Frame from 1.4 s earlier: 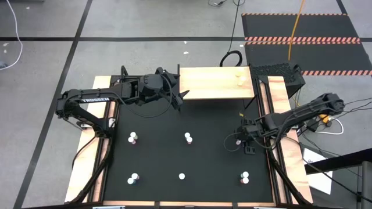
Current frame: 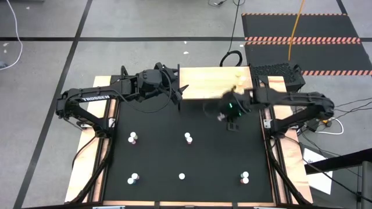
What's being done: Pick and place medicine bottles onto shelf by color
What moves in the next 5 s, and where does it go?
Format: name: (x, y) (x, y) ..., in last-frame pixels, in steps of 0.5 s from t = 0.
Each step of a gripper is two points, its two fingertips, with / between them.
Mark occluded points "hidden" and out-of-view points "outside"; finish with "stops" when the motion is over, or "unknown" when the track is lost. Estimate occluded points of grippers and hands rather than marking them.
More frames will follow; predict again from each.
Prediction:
pink medicine bottle: (221, 117) (223, 95) (225, 72) (224, 68) (223, 70) stops
left gripper: (189, 85)/(179, 72) (187, 88)/(178, 75) (185, 91)/(177, 79) (185, 92)/(177, 80) (185, 92)/(177, 80) (184, 93)/(176, 80) (181, 93)/(174, 81) (181, 92)/(174, 80) (191, 89)/(181, 77) (193, 104)/(184, 89) (191, 109)/(183, 94)
right gripper: (222, 119)/(220, 113) (222, 96)/(224, 91) (223, 73)/(227, 69) (222, 69)/(227, 65) (221, 70)/(226, 67) (219, 71)/(226, 67) (222, 69)/(230, 62) (226, 74)/(232, 64) (226, 109)/(224, 97) (210, 130)/(209, 121) (208, 136)/(209, 128)

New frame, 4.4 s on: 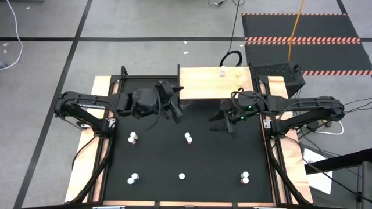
pink medicine bottle: (189, 140) (189, 140) (189, 140) (189, 140) (189, 140) (189, 140) (189, 140) (193, 139) (205, 126) (213, 110) (216, 98)
left gripper: (193, 103)/(184, 88) (194, 109)/(185, 94) (180, 110)/(174, 92) (172, 102)/(164, 84) (165, 110)/(159, 92) (165, 110)/(159, 92) (165, 110)/(159, 92) (165, 110)/(159, 92) (166, 105)/(159, 89) (171, 96)/(161, 82) (179, 94)/(168, 81)
right gripper: (210, 129)/(209, 120) (209, 132)/(210, 124) (204, 152)/(205, 144) (189, 146)/(191, 134) (188, 147)/(190, 135) (188, 145)/(190, 136) (189, 143)/(190, 136) (192, 141)/(193, 134) (205, 128)/(205, 122) (213, 112)/(213, 106) (217, 101)/(217, 94)

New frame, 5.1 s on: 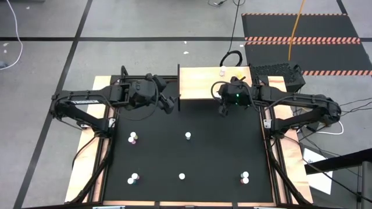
pink medicine bottle: (217, 96) (221, 85) (224, 77) (222, 76) (223, 75) (221, 74) (213, 84) (195, 113) (189, 113) (192, 95) (195, 77)
left gripper: (181, 95)/(170, 82) (182, 95)/(172, 83) (183, 96)/(174, 84) (184, 96)/(174, 84) (181, 97)/(172, 85) (165, 103)/(160, 89) (163, 103)/(156, 90) (163, 103)/(156, 90) (164, 104)/(156, 91) (164, 106)/(156, 92) (164, 109)/(156, 94)
right gripper: (217, 99)/(217, 92) (221, 87)/(223, 81) (222, 79)/(225, 74) (220, 79)/(224, 73) (220, 78)/(225, 73) (215, 79)/(221, 74) (206, 85)/(209, 80) (194, 114)/(195, 107) (190, 114)/(191, 108) (192, 96)/(194, 91) (193, 78)/(198, 74)

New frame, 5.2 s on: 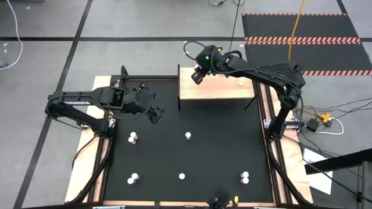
pink medicine bottle: (196, 70) (201, 70) (206, 71) stops
left gripper: (164, 110)/(156, 95) (164, 108)/(156, 94) (164, 106)/(156, 93) (165, 105)/(156, 91) (165, 104)/(156, 90) (165, 103)/(156, 90) (165, 102)/(156, 90) (160, 106)/(153, 93) (157, 111)/(151, 99) (153, 117)/(149, 105) (156, 112)/(151, 100)
right gripper: (194, 71)/(199, 67) (199, 71)/(204, 67) (204, 71)/(209, 67) (205, 71)/(210, 68) (205, 71)/(210, 68) (204, 72)/(209, 68) (203, 72)/(210, 67) (202, 69)/(208, 63) (191, 81)/(194, 74) (177, 98)/(178, 89) (177, 110)/(177, 102)

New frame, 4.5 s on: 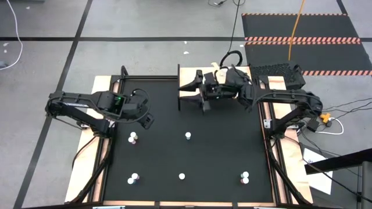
left gripper: (153, 117)/(149, 105) (156, 112)/(151, 100) (163, 103)/(157, 89) (174, 101)/(168, 84) (177, 99)/(171, 83) (181, 103)/(177, 88) (178, 102)/(174, 87) (165, 102)/(160, 85) (157, 107)/(151, 91) (149, 112)/(142, 96) (149, 114)/(143, 99)
right gripper: (177, 98)/(178, 89) (177, 110)/(177, 102) (192, 135)/(193, 127) (211, 150)/(217, 138) (229, 162)/(236, 150) (246, 169)/(242, 159) (243, 180)/(239, 169) (236, 176)/(232, 165) (206, 158)/(205, 147) (177, 139)/(177, 129) (177, 137)/(177, 127)

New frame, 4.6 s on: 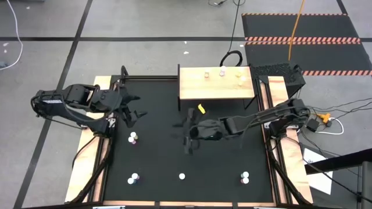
blue medicine bottle: hidden hidden (188, 136) (188, 136) (188, 136) (187, 134) (186, 131) (185, 117) (185, 96) (185, 81) (188, 77)
left gripper: (147, 113)/(141, 98) (150, 114)/(143, 100) (153, 116)/(146, 102) (155, 117)/(148, 102) (155, 117)/(147, 102) (155, 116)/(147, 102) (155, 116)/(147, 101) (155, 113)/(147, 99) (155, 108)/(146, 95) (155, 104)/(146, 92) (156, 101)/(146, 90)
right gripper: (171, 136)/(172, 125) (179, 138)/(179, 127) (187, 139)/(185, 128) (187, 138)/(186, 131) (188, 138)/(187, 132) (187, 135)/(186, 129) (186, 133)/(185, 127) (185, 118)/(185, 112) (183, 95)/(186, 90) (183, 80)/(187, 75) (186, 77)/(190, 72)

